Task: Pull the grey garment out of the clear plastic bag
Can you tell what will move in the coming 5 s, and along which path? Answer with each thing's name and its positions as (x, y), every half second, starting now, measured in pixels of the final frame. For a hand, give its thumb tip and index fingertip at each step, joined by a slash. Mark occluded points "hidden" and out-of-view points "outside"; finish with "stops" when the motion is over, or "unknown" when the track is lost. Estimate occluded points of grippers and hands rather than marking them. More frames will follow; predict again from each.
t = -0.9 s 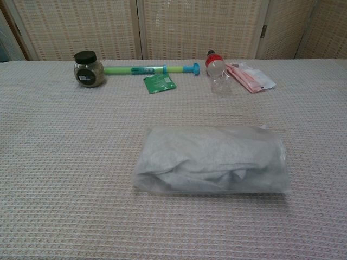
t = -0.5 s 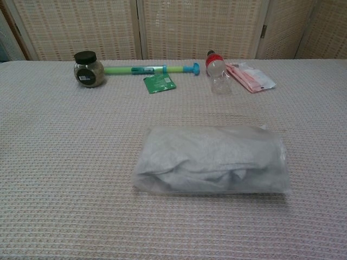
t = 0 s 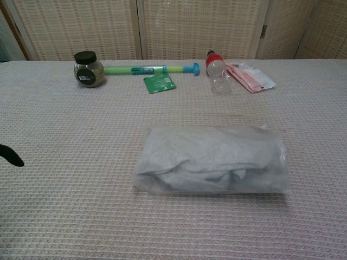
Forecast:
clear plastic bag: (212, 160) (212, 160) (212, 160) (212, 160) (212, 160) (212, 160) (212, 160) (210, 161) (210, 160) (208, 158) (205, 158)
left robot hand: (0, 199)/(23, 165) (73, 202)/(86, 174) (119, 202)/(127, 174) (136, 197)/(144, 172) (143, 190)/(149, 175) (147, 185)/(147, 179) (147, 185)/(145, 182) (144, 187)/(142, 183) (142, 183)/(140, 179) (139, 175)/(137, 172) (133, 170)/(131, 166)
right robot hand: outside outside outside outside outside outside outside outside (304, 164)/(293, 138) (275, 171)/(266, 144) (270, 166)/(265, 148)

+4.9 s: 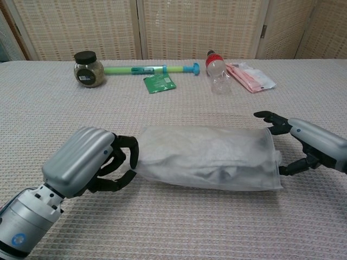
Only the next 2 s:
clear plastic bag: (205, 158) (201, 157) (143, 142) (95, 130) (85, 128)
grey garment: (207, 157) (205, 157) (246, 155) (281, 147) (291, 148)
left robot hand: (134, 172)/(133, 168) (125, 164)/(124, 160) (71, 138)/(70, 135) (22, 125)/(20, 120) (17, 139)/(11, 128)
right robot hand: (270, 167)/(264, 147) (272, 162)/(271, 152) (324, 135)/(321, 124) outside outside

